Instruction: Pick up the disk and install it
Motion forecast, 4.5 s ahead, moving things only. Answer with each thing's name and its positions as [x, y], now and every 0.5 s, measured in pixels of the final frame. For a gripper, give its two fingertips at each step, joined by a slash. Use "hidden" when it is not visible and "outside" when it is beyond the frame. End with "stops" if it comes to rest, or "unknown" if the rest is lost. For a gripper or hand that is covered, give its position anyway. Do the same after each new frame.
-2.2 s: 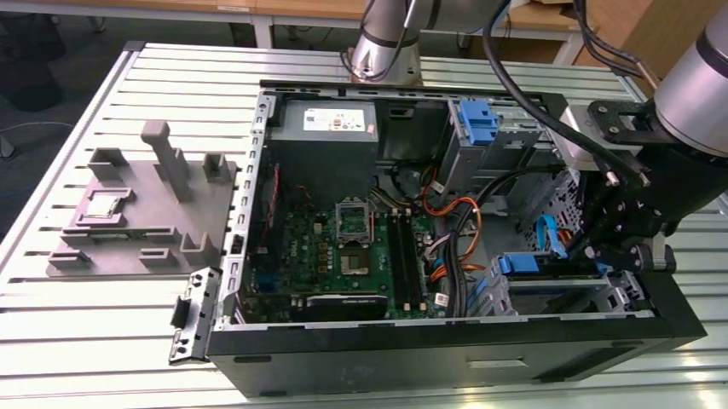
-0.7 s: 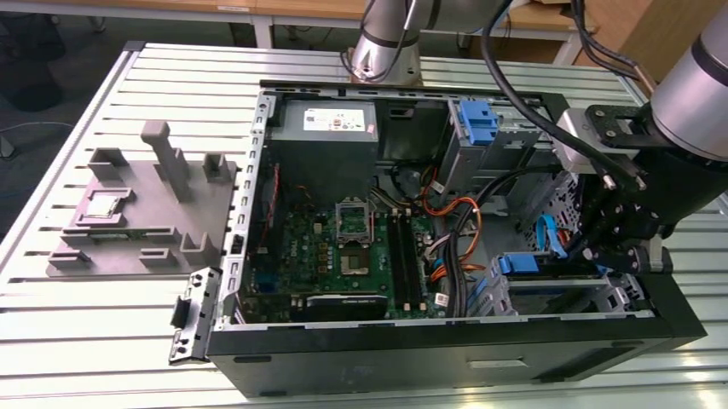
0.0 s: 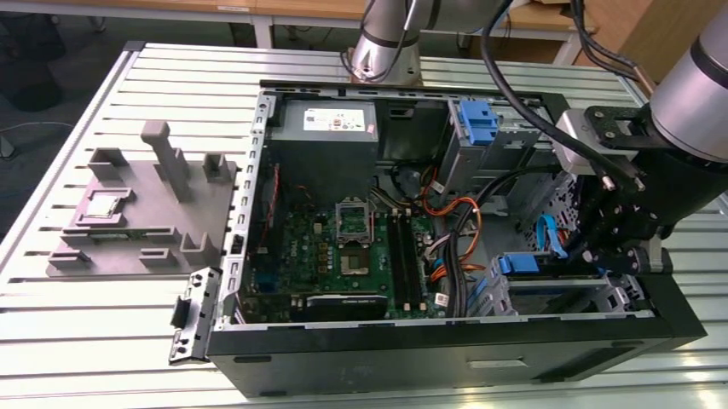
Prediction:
gripper: [580, 249]/[585, 261] [581, 249]/[586, 260] [585, 244]/[590, 256] [590, 239]/[595, 251] [595, 234]/[600, 246] [596, 233]/[601, 245] [589, 234]/[594, 246] [587, 234]/[592, 246] stops

